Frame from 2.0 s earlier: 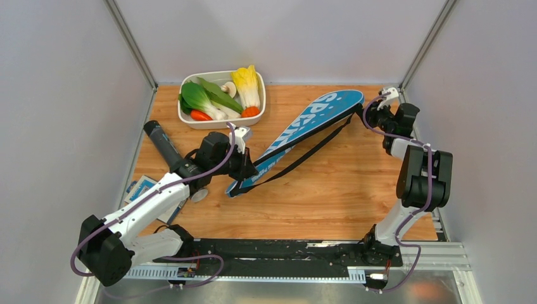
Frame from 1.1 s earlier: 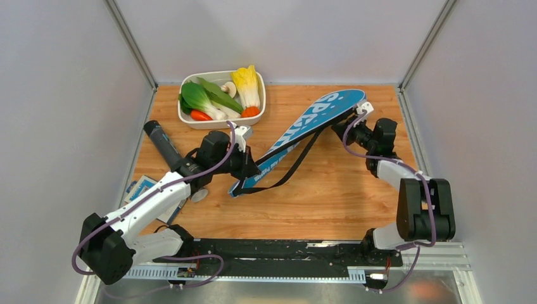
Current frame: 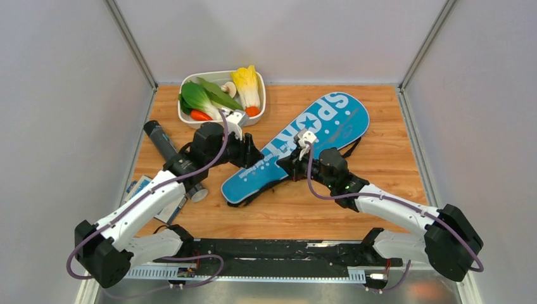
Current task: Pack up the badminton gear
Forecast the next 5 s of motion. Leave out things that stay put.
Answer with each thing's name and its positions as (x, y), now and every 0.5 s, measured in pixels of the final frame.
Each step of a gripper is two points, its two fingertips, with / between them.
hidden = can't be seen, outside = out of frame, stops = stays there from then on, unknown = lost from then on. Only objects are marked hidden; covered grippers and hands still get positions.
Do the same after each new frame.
robot's left gripper: (255, 152)/(264, 156) (234, 156)/(245, 162) (231, 178)/(240, 180) (228, 181)/(236, 180) (231, 187)/(237, 186) (230, 186)/(237, 185) (224, 184)/(236, 184) (227, 185)/(233, 184) (238, 183)/(238, 183) (242, 188)/(242, 188) (228, 185)/(238, 183)
robot's right gripper: (277, 161)/(277, 161) (279, 160)/(280, 159) (276, 191)/(282, 187) (271, 196)/(278, 191) (268, 190)/(275, 185) (278, 186)/(278, 186) (275, 189)/(280, 185) (267, 191)/(276, 182) (276, 185)/(277, 185) (265, 199)/(265, 199) (277, 192)/(281, 189)

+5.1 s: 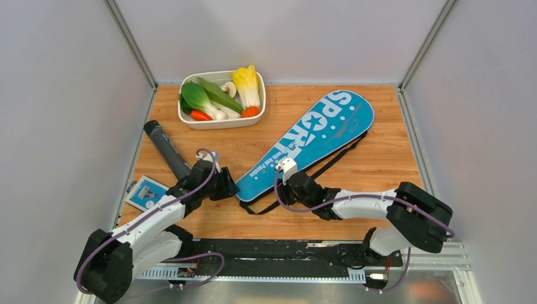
robot's left gripper: (229, 192)/(239, 189) (240, 196)/(242, 194) (240, 192)/(240, 192) (239, 189)/(239, 189) (238, 183)/(238, 183) (238, 182)/(238, 182) stops
robot's right gripper: (277, 192)/(282, 188) (280, 192)/(291, 185) (284, 191)/(295, 184) (281, 189)/(292, 182) (282, 185)/(293, 178) (279, 179)/(289, 172) (282, 171)/(283, 171) (270, 178)/(270, 178) (247, 194)/(247, 194) (244, 198)/(244, 198) (249, 199)/(262, 187)

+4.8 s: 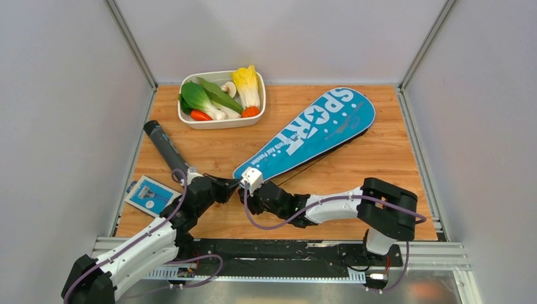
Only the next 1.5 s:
robot's left gripper: (239, 180)/(239, 180) (247, 185)/(247, 185) (239, 174)/(253, 164) (217, 167)/(238, 167)
robot's right gripper: (243, 199)/(248, 193) (273, 186)/(296, 175) (305, 173)/(330, 169) (326, 170)/(350, 168)

